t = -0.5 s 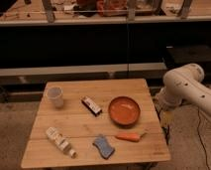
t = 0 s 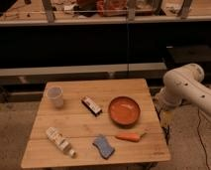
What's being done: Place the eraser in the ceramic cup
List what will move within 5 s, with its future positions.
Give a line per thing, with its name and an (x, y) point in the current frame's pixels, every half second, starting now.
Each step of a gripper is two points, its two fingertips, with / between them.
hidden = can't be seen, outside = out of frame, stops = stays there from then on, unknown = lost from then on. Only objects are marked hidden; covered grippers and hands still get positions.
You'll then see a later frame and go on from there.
robot's right gripper: (160, 121)/(154, 97) (160, 121)/(154, 97) (160, 121)/(153, 97) (152, 115)/(146, 92) (146, 109)/(140, 88) (141, 106)/(135, 85) (136, 102)/(130, 82) (130, 99)/(124, 80) (124, 98)/(117, 79) (121, 97)/(114, 78) (116, 97)/(109, 78)

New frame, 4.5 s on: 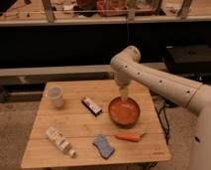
robot's right gripper: (121, 97)/(114, 78) (116, 97)/(109, 78) (112, 97)/(104, 78) (108, 97)/(98, 79) (105, 97)/(93, 81) (101, 98)/(88, 83) (99, 99)/(85, 85) (98, 100)/(82, 87) (97, 100)/(80, 88) (96, 101)/(79, 90) (95, 103)/(79, 91)

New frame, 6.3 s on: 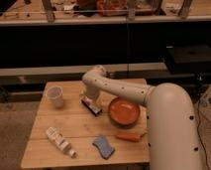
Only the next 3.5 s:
robot's right gripper: (94, 106)/(77, 96) (96, 103)/(77, 99) (98, 100)/(78, 104) (95, 102)/(76, 105) (95, 103)/(76, 106) (94, 103)/(76, 106) stops

